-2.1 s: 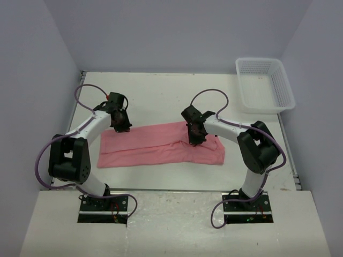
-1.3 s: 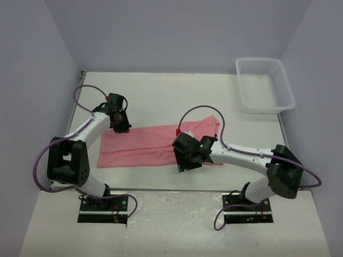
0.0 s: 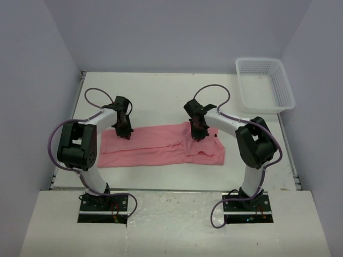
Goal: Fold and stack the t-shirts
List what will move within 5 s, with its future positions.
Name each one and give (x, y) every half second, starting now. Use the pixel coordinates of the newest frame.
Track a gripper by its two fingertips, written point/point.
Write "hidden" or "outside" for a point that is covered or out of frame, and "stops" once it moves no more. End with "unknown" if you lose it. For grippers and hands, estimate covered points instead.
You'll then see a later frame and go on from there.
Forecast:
pink t-shirt: (162, 145) (162, 145) (162, 144) (160, 146) (160, 146) (160, 146) (159, 144) (154, 139) (141, 132) (135, 131) (133, 131)
robot's left gripper: (129, 138)/(129, 138) (128, 139)/(128, 139) (126, 143)/(126, 143) (127, 146)/(127, 146) (162, 120)/(162, 120) (196, 122)/(196, 122) (197, 130)/(197, 130) (190, 117)/(190, 117) (155, 99)/(155, 99) (134, 93)/(134, 93) (123, 90)/(123, 90)
robot's right gripper: (198, 140)/(198, 140) (192, 140)/(192, 140) (195, 130)/(195, 130) (194, 115)/(194, 115) (216, 98)/(216, 98) (222, 134)/(222, 134) (225, 138)/(225, 138) (208, 149)/(208, 149) (172, 145)/(172, 145) (140, 147)/(140, 147) (134, 163)/(134, 163)

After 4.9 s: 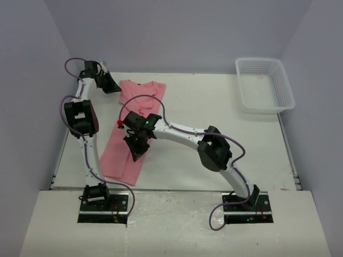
pink t-shirt: (133, 131) (133, 131) (134, 131) (135, 131) (137, 132) (143, 131) (149, 131) (153, 130) (156, 130) (161, 130) (165, 131)
robot's left gripper: (122, 90)/(122, 90) (130, 81)/(130, 81) (152, 95)/(152, 95) (151, 97)/(151, 97) (153, 95)/(153, 95) (162, 94)/(162, 94) (167, 95)/(167, 95) (169, 94)/(169, 94) (171, 94)/(171, 94) (175, 95)/(175, 95) (178, 96)/(178, 96)
robot's right gripper: (134, 160)/(134, 160) (134, 169)/(134, 169) (133, 177)/(133, 177) (137, 182)/(137, 182) (147, 181)/(147, 181) (155, 178)/(155, 178) (161, 178)/(161, 178) (168, 177)/(168, 177) (172, 177)/(172, 177) (177, 177)/(177, 177) (185, 176)/(185, 176)

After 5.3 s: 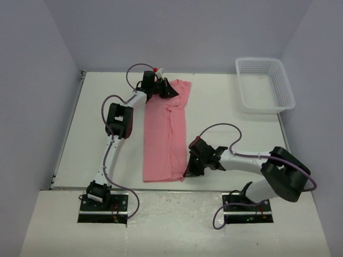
robot's left gripper: (178, 96)/(178, 96) (179, 96)/(179, 96) (178, 97)/(179, 96) (167, 79)/(174, 78) (144, 130)/(152, 129) (142, 158)/(150, 157) (144, 163)/(151, 162) (144, 165)/(152, 164) (144, 170)/(152, 170) (144, 173)/(152, 173) (144, 173)/(152, 173)
robot's right gripper: (185, 176)/(185, 176) (176, 184)/(176, 184) (188, 180)/(197, 181) (188, 175)/(204, 175) (194, 178)/(206, 180) (187, 182)/(196, 183) (187, 185)/(195, 187) (188, 184)/(193, 186) (191, 184)/(192, 184) (188, 182)/(193, 184) (192, 182)/(196, 185)

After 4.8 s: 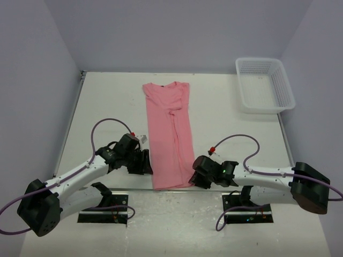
pink t-shirt: (170, 136) (170, 136) (170, 136) (170, 136) (170, 136) (170, 136) (170, 137) (168, 138) (168, 139) (168, 136) (168, 126)
robot's left gripper: (145, 173)/(152, 173) (144, 174)/(152, 173) (145, 176)/(154, 176) (147, 186)/(155, 186) (154, 187)/(162, 187) (158, 185)/(160, 185) (157, 187)/(157, 187) (152, 189)/(152, 189) (151, 189)/(151, 189) (152, 176)/(152, 176) (155, 152)/(155, 152)
robot's right gripper: (190, 182)/(194, 184) (195, 184)/(197, 185) (197, 185)/(197, 185) (197, 185)/(197, 185) (196, 185)/(197, 185) (196, 185)/(197, 185) (196, 185)/(197, 185) (193, 186)/(193, 186) (196, 187)/(196, 187) (193, 180)/(193, 180) (188, 147)/(188, 147)

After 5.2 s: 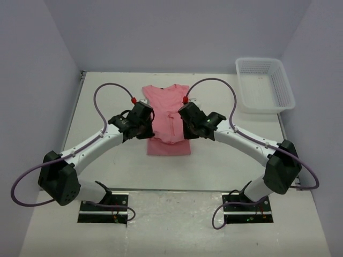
robot's left gripper: (153, 135)/(153, 135) (148, 124)/(148, 124) (152, 111)/(156, 111) (151, 90)/(151, 90) (165, 125)/(165, 125) (168, 130)/(168, 130) (171, 116)/(171, 116) (160, 98)/(165, 97) (155, 94)/(162, 93) (156, 121)/(158, 121) (158, 124)/(160, 123)
robot's right gripper: (187, 135)/(187, 135) (184, 124)/(184, 124) (174, 102)/(187, 100) (193, 104)/(193, 104) (188, 132)/(188, 132) (177, 137)/(177, 137) (176, 137)/(176, 137) (178, 139)/(178, 139) (179, 131)/(183, 130) (180, 133)/(180, 132) (177, 140)/(177, 140)

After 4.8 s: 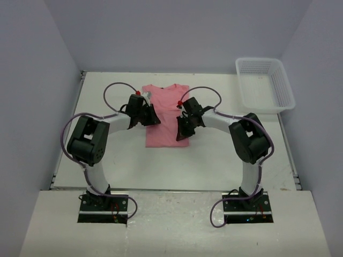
pink t-shirt: (167, 116) (167, 117) (165, 125) (167, 134) (165, 139) (161, 141) stops
robot's left gripper: (158, 122)/(160, 122) (155, 126)/(157, 125) (152, 134)/(154, 134) (156, 143)/(158, 142) (153, 149)/(156, 149) (144, 149)/(152, 149) (141, 155)/(149, 155) (138, 161)/(147, 160) (138, 169)/(147, 168) (139, 177)/(146, 175) (147, 175)/(147, 175)
robot's right gripper: (177, 139)/(177, 139) (178, 142)/(178, 142) (177, 153)/(177, 153) (176, 166)/(176, 166) (179, 169)/(180, 169) (184, 171)/(193, 169) (184, 174)/(194, 174) (183, 172)/(185, 172) stops

